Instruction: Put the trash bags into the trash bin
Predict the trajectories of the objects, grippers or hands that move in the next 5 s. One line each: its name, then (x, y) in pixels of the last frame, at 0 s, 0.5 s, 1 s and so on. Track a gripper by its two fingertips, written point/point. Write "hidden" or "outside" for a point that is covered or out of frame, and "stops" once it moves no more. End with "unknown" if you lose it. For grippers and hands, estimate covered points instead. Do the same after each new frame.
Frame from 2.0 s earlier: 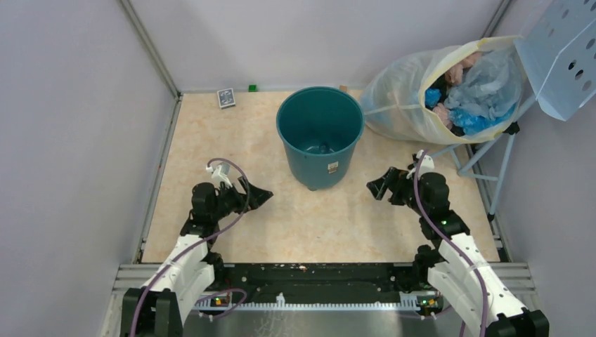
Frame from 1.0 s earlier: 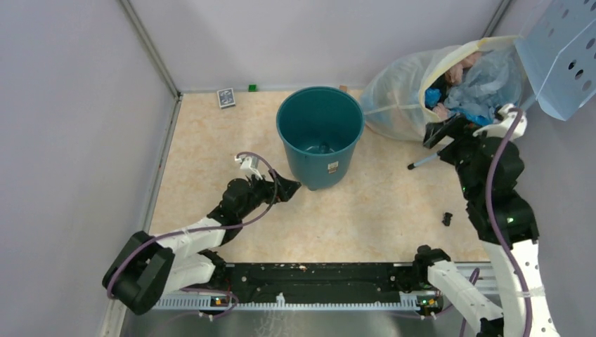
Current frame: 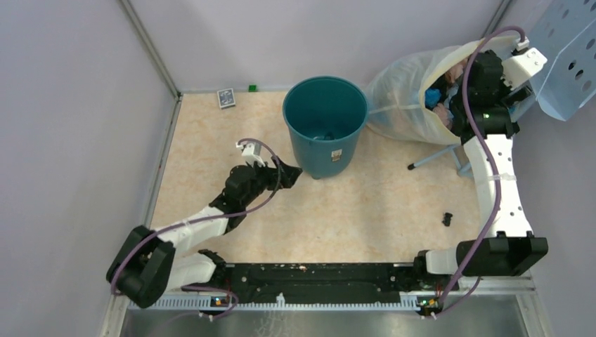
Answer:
pale blue translucent trash bag: (486, 87) (479, 85) (469, 82) (440, 99) (397, 138) (354, 176) (319, 183) (296, 186) (296, 186) (304, 185) (319, 188)
robot's left gripper: (283, 170)/(301, 169) (269, 182)/(288, 183) (277, 192)/(295, 193) (286, 194)/(302, 196) (302, 173)/(319, 173) (296, 166)/(315, 165) (258, 193)/(279, 191) (245, 192)/(267, 185) (244, 193)/(266, 184) (239, 182)/(239, 182) (248, 191)/(248, 191)
robot's right gripper: (480, 76)/(501, 98) (493, 81)/(493, 82) (473, 44)/(473, 44) outside (358, 109)/(358, 109) (346, 152)/(346, 152) (285, 195)/(300, 181) (319, 190)/(341, 180) (322, 191)/(340, 189) (353, 186)/(353, 186) (380, 183)/(390, 185)

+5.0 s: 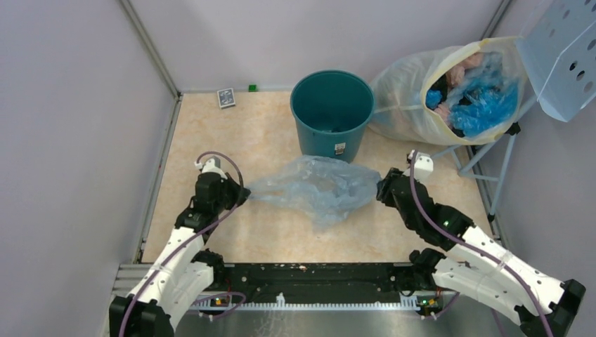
pale blue translucent trash bag: (319, 188) (319, 195) (319, 196) (320, 197) (320, 197) (322, 195) (329, 182) (329, 174) (327, 171) (328, 182) (331, 190)
robot's left gripper: (249, 191)/(249, 191) (258, 194)/(258, 194) (255, 188)/(255, 188) (254, 191)/(254, 191) (253, 194)/(253, 194) (252, 193)/(252, 193) (244, 193)/(244, 193) (240, 189)/(240, 189) (242, 158)/(242, 158) (249, 145)/(249, 145) (254, 163)/(263, 158)
robot's right gripper: (379, 183)/(390, 185) (351, 196)/(370, 193) (362, 188)/(377, 187) (375, 165)/(375, 165) (365, 172)/(389, 171) (363, 186)/(364, 186) (400, 153)/(400, 153) (412, 159)/(413, 159) (410, 163)/(410, 164) (391, 180)/(391, 180) (376, 179)/(377, 179)

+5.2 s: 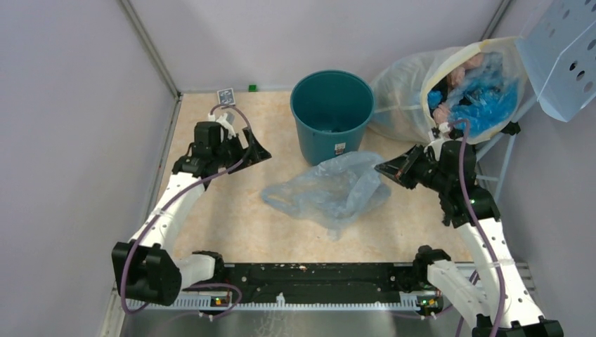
pale blue translucent trash bag: (332, 192) (332, 191) (326, 192) (321, 193) (322, 192) (324, 187) (326, 178) (324, 173) (327, 183) (329, 194) (329, 196)
robot's left gripper: (251, 164)/(270, 156) (294, 163)/(311, 175) (331, 167)/(349, 184) (351, 173)/(354, 175) (339, 165)/(339, 165) (333, 166)/(333, 166) (278, 142)/(278, 142) (266, 145)/(266, 145) (263, 133)/(263, 133) (262, 173)/(271, 172) (273, 159)/(295, 166)
robot's right gripper: (376, 166)/(376, 166) (371, 155)/(372, 155) (358, 157)/(358, 157) (353, 158)/(353, 158) (375, 161)/(385, 166) (364, 174)/(366, 175) (385, 185)/(386, 185) (406, 185)/(407, 185) (426, 159)/(427, 160) (363, 158)/(363, 158) (343, 157)/(343, 157)

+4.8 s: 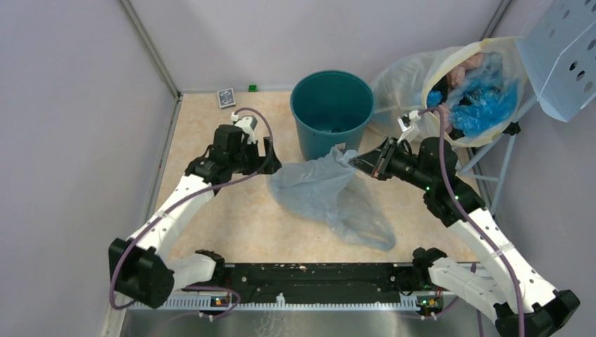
pale blue translucent trash bag: (331, 197) (325, 194) (320, 193) (320, 197) (326, 205) (332, 212) (331, 211) (328, 213) (326, 214) stops
robot's left gripper: (257, 165)/(281, 165) (304, 165)/(323, 183) (320, 163)/(321, 163) (311, 166)/(311, 166) (311, 171)/(311, 171) (307, 166)/(326, 185) (306, 145)/(329, 166) (300, 154)/(322, 176) (293, 168)/(312, 193) (292, 182)/(309, 208) (300, 197)/(300, 197)
robot's right gripper: (350, 160)/(350, 160) (336, 154)/(336, 154) (327, 157)/(329, 159) (342, 186)/(355, 181) (334, 197)/(345, 188) (333, 183)/(333, 183) (332, 186)/(332, 186) (330, 184)/(330, 184) stops

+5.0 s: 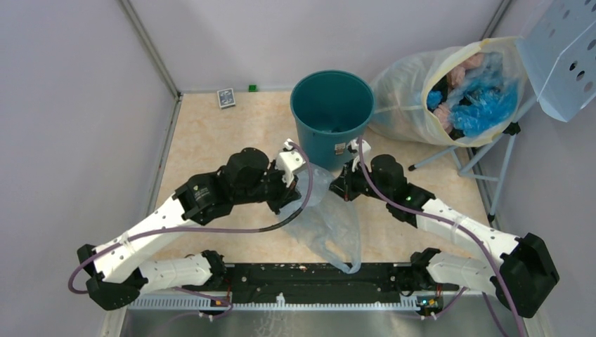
pale blue translucent trash bag: (323, 214) (322, 213) (324, 216) (326, 218) (328, 220) (328, 221) (325, 217) (323, 209) (320, 196) (320, 193) (324, 193)
robot's left gripper: (300, 196)/(300, 196) (315, 181)/(315, 181) (333, 175)/(333, 175) (336, 176)/(336, 176) (336, 176)/(336, 176) (329, 177)/(337, 188) (331, 179)/(331, 179) (330, 158)/(330, 158) (334, 146)/(334, 146) (334, 150)/(334, 150) (346, 149)/(346, 149)
robot's right gripper: (327, 186)/(327, 185) (330, 179)/(344, 171) (335, 190)/(343, 174) (331, 186)/(332, 182) (330, 187)/(330, 187) (328, 186)/(328, 185) (333, 180)/(342, 168) (354, 184)/(360, 178) (322, 198)/(322, 197) (309, 187)/(309, 187) (293, 185)/(294, 185)

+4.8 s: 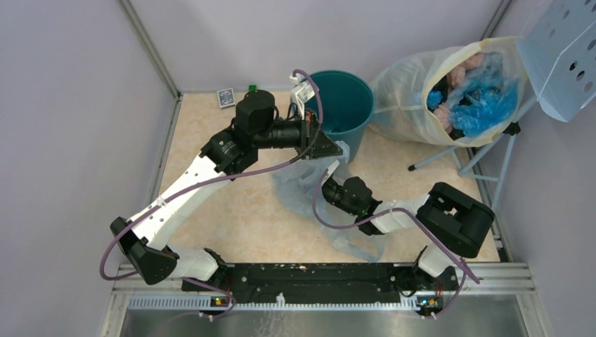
pale blue translucent trash bag: (322, 196) (328, 186) (329, 183) (323, 184) (321, 182) (325, 183) (318, 172) (320, 139) (330, 105) (332, 96) (335, 102)
robot's left gripper: (343, 151)/(343, 151) (340, 131)/(340, 131) (320, 132)/(320, 132) (306, 128)/(306, 128) (298, 126)/(298, 126) (296, 132)/(296, 132) (291, 127)/(291, 127) (239, 70)/(239, 70) (253, 31)/(253, 31) (277, 50)/(277, 50) (285, 66)/(285, 66)
robot's right gripper: (294, 182)/(295, 181) (297, 185)/(297, 185) (303, 190)/(303, 189) (291, 186)/(296, 179) (310, 182)/(325, 164) (335, 173)/(362, 155) (332, 154)/(332, 153) (340, 73)/(340, 73) (364, 27)/(365, 27) (346, 38)/(346, 37) (346, 53)/(346, 52)

